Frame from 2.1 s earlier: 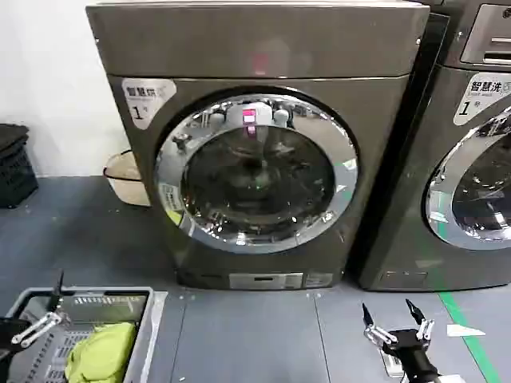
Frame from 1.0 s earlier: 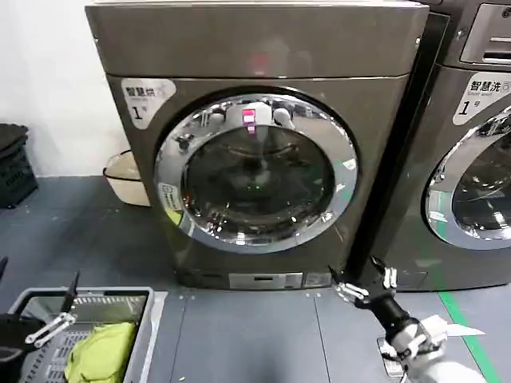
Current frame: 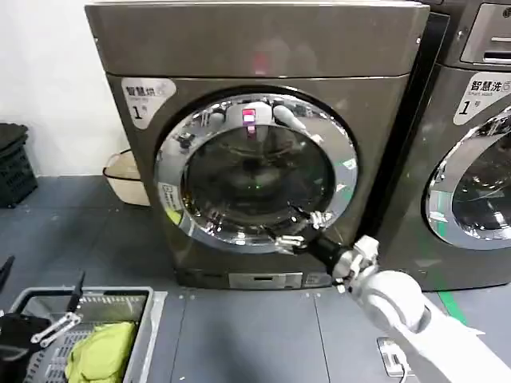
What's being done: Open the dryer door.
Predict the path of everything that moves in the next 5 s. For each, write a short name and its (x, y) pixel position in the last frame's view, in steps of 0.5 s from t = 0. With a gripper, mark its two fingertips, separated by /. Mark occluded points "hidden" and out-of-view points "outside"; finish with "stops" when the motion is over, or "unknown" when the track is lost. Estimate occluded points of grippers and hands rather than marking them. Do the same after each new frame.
round chrome and glass dryer door: (256, 173) (256, 173) (256, 173) (256, 173) (256, 173) (256, 174) (256, 175) (255, 176) (254, 180) (253, 187) (254, 199)
left gripper: (14, 255)/(85, 271) (18, 257)/(89, 272) (20, 258)/(90, 273) (21, 259)/(91, 274) (22, 259)/(92, 274) (22, 259)/(92, 274) (23, 259)/(92, 274) (23, 259)/(92, 274) (32, 255)/(98, 271) (53, 242)/(112, 258) (64, 218)/(118, 233)
right gripper: (261, 226)/(288, 203) (233, 217)/(262, 194) (210, 218)/(240, 195) (192, 216)/(223, 194) (172, 214)/(204, 191) (157, 216)/(189, 191) (153, 222)/(184, 195) (149, 229)/(180, 199) (147, 240)/(178, 207) (151, 261)/(179, 222) (157, 289)/(184, 241)

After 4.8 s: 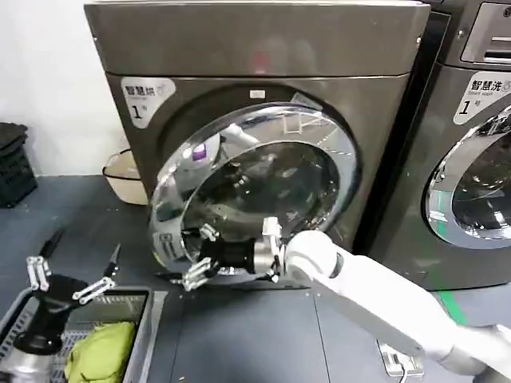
round chrome and glass dryer door: (253, 193) (256, 208) (261, 220) (265, 226) (268, 229) (277, 239) (298, 253) (354, 264) (402, 254) (431, 232) (460, 210)
left gripper: (64, 229)/(120, 244) (63, 200)/(116, 216) (117, 187)/(158, 209) (162, 188)/(193, 218) (201, 198)/(223, 236) (235, 206)/(252, 248) (264, 212)/(283, 256) (299, 211)/(319, 258) (328, 207)/(349, 253) (349, 203)/(371, 245) (371, 198)/(394, 237)
right gripper: (154, 274)/(181, 232) (162, 310)/(188, 255) (191, 331)/(210, 268) (245, 313)/(264, 256) (317, 271)/(339, 228) (416, 255)/(454, 221) outside outside outside outside outside

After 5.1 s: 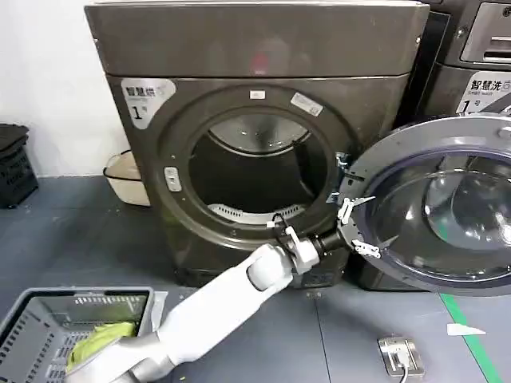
round chrome and glass dryer door: (466, 205) (464, 219) (463, 224) stops
left gripper: (375, 197)/(398, 235) (368, 201)/(391, 240) (327, 204)/(352, 242) (249, 208)/(277, 240) (159, 234)/(193, 252) (87, 291)/(125, 285) (64, 351)/(100, 325) (73, 353)/(109, 325) (65, 339)/(102, 312) (63, 339)/(100, 312) (61, 338)/(98, 311)

